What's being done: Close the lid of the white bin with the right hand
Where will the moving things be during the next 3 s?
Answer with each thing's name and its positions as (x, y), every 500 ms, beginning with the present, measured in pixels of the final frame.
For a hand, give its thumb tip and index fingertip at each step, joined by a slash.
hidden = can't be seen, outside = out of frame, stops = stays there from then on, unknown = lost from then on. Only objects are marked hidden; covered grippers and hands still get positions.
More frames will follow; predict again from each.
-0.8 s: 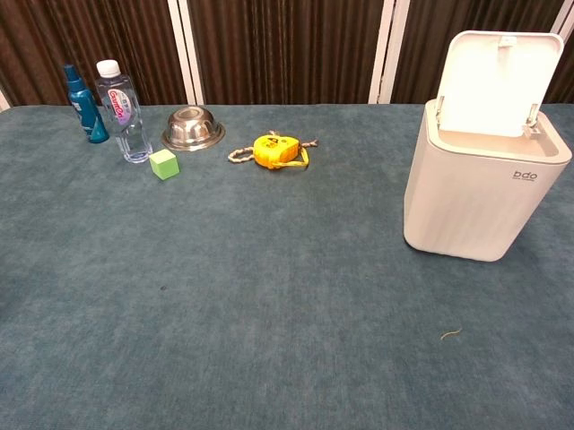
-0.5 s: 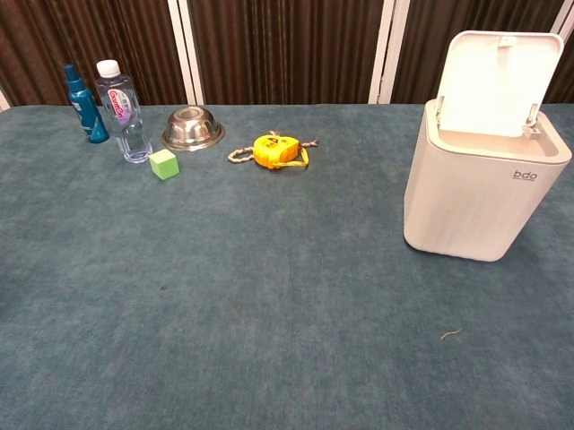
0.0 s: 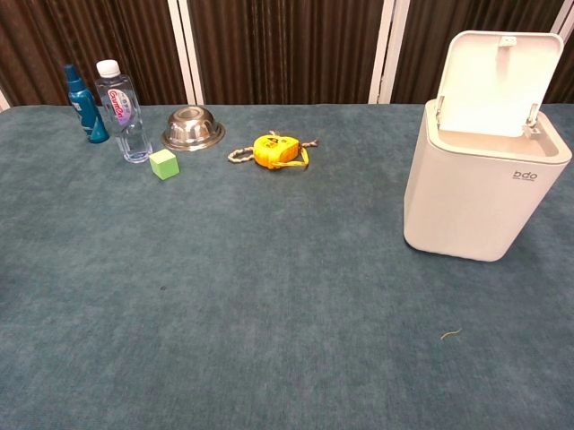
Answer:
white bin lid: (498, 84) (498, 84) (498, 84) (503, 88) (495, 117) (493, 129) (494, 129)
right robot hand: outside outside (530, 73)/(489, 26) (561, 88)/(513, 44) (570, 158)/(500, 117) (572, 127)/(524, 84) outside

